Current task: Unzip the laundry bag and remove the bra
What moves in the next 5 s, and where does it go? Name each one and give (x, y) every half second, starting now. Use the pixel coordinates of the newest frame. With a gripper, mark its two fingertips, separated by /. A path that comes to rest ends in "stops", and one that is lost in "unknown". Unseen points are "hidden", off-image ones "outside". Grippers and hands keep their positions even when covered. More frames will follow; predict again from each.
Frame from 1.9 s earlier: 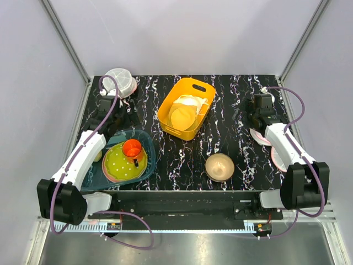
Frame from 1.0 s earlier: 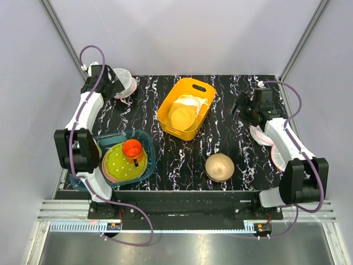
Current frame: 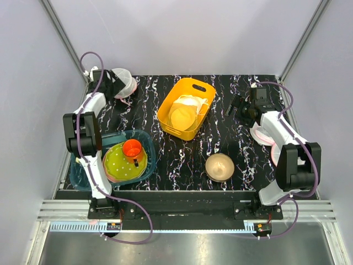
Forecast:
white mesh laundry bag with pink zipper: (120, 83) (121, 84) (117, 76) (169, 89) (199, 100) (222, 113) (247, 119) (232, 126) stops
robot's left gripper: (111, 96)/(123, 86) (117, 94)/(122, 89) (116, 80)/(116, 80) (166, 92)/(166, 92) (185, 103)/(185, 103) (178, 104)/(188, 102) (157, 97)/(170, 97) (159, 104)/(173, 104) (201, 115)/(216, 119) (227, 122)/(242, 129) (188, 108)/(203, 112)
robot's right gripper: (224, 115)/(239, 122) (223, 116)/(238, 124) (224, 113)/(239, 121) (219, 101)/(231, 107) (215, 102)/(219, 106) (241, 109)/(241, 109) (250, 111)/(251, 111) (230, 109)/(248, 113) (254, 112)/(267, 124) (262, 117)/(271, 133) (240, 120)/(248, 128)

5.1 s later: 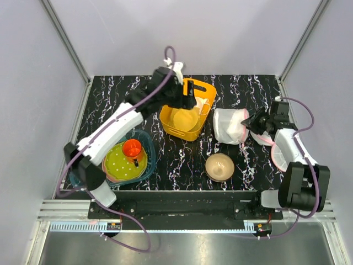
white mesh laundry bag with pink zipper: (231, 126) (243, 117) (223, 126) (223, 122) (225, 120) (229, 118) (234, 122) (237, 125) (240, 120) (242, 116) (236, 126)
robot's left gripper: (181, 101)/(197, 104) (155, 99)/(171, 99) (145, 106)/(162, 107) (165, 107)/(181, 110) (195, 118)/(210, 124) (197, 119)/(212, 124) (189, 111)/(205, 117) (176, 108)/(192, 113) (174, 113)/(190, 117) (163, 111)/(179, 114) (160, 116)/(176, 119)
robot's right gripper: (242, 123)/(245, 126) (261, 108)/(261, 108) (210, 122)/(227, 115) (244, 105)/(263, 112) (236, 121)/(247, 132) (242, 120)/(242, 120) (268, 118)/(268, 118) (250, 114)/(268, 121) (252, 121)/(252, 121) (268, 101)/(268, 101) (239, 115)/(239, 115)

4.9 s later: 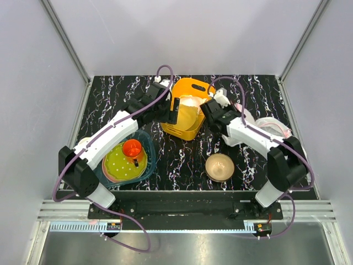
white mesh laundry bag with pink zipper: (238, 125) (228, 126) (246, 123) (238, 125) (232, 126) (234, 126) (233, 128) (237, 134) (236, 137) (229, 137) (230, 137)
robot's left gripper: (160, 116)/(176, 119) (160, 116)/(176, 119) (161, 116)/(177, 119) (160, 118)/(176, 121) (168, 117)/(183, 120) (205, 130)/(220, 136) (209, 119)/(224, 124) (221, 129)/(236, 131) (219, 135)/(234, 136) (213, 120)/(227, 125) (218, 133)/(224, 148)
robot's right gripper: (244, 115)/(244, 115) (230, 120)/(230, 120) (254, 116)/(254, 116) (223, 119)/(233, 116) (229, 102)/(248, 106) (253, 127)/(262, 141) (250, 129)/(250, 130) (254, 128)/(254, 128) (251, 133)/(251, 133) (244, 127)/(251, 137) (244, 129)/(254, 142)

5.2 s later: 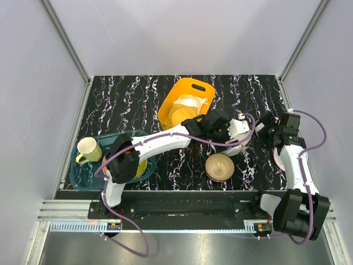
white mesh laundry bag with pink zipper: (230, 137) (229, 137) (226, 136) (221, 134) (223, 135) (223, 136) (224, 136) (220, 136) (216, 135) stops
robot's left gripper: (224, 132)/(228, 148) (236, 131)/(240, 147) (236, 139)/(236, 140) (225, 125)/(225, 125) (220, 127)/(228, 136) (233, 121)/(244, 136) (225, 129)/(234, 143) (219, 136)/(219, 136) (217, 120)/(217, 120) (219, 124)/(219, 124) (220, 124)/(220, 124)
robot's right gripper: (246, 126)/(257, 139) (251, 126)/(261, 140) (254, 122)/(264, 136) (250, 120)/(259, 133) (248, 125)/(255, 139) (263, 125)/(267, 140) (262, 126)/(265, 142) (256, 126)/(258, 139) (243, 124)/(247, 129) (231, 121)/(235, 124) (227, 121)/(231, 123)

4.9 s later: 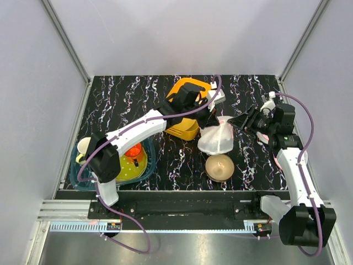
white mesh laundry bag with pink zipper: (216, 136) (216, 136) (217, 135) (224, 134) (236, 134) (236, 135) (234, 136) (228, 137) (226, 136) (227, 136) (229, 139)
robot's left gripper: (219, 124)/(219, 124) (219, 124)/(219, 124) (218, 122)/(218, 122) (223, 116)/(224, 117) (218, 112)/(226, 125) (237, 118)/(239, 138) (237, 129)/(237, 129) (222, 126)/(222, 126) (217, 108)/(223, 122) (238, 118)/(241, 137) (239, 124)/(241, 136)
robot's right gripper: (228, 121)/(231, 123) (227, 123)/(229, 124) (230, 123)/(230, 123) (243, 125)/(243, 125) (243, 127)/(243, 127) (241, 128)/(241, 128) (241, 128)/(241, 128) (252, 136)/(252, 136) (250, 135)/(250, 135) stops

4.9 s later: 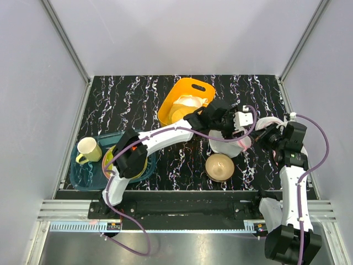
white mesh laundry bag with pink zipper: (229, 139) (229, 139) (227, 139) (227, 139) (226, 138) (227, 138) (226, 139) (221, 137) stops
robot's left gripper: (240, 122)/(242, 137) (237, 128)/(237, 128) (228, 126)/(228, 126) (223, 124)/(223, 124) (217, 109)/(222, 124) (233, 127)/(235, 147) (234, 138)/(235, 140) (221, 126)/(221, 126) stops
robot's right gripper: (249, 133)/(249, 133) (249, 129)/(252, 132) (242, 140)/(250, 148) (242, 140)/(248, 149) (246, 136)/(246, 136) (248, 137)/(248, 137) (248, 138)/(248, 138) (244, 127)/(247, 131) (228, 124)/(232, 126) (227, 127)/(232, 128) (222, 130)/(227, 132)

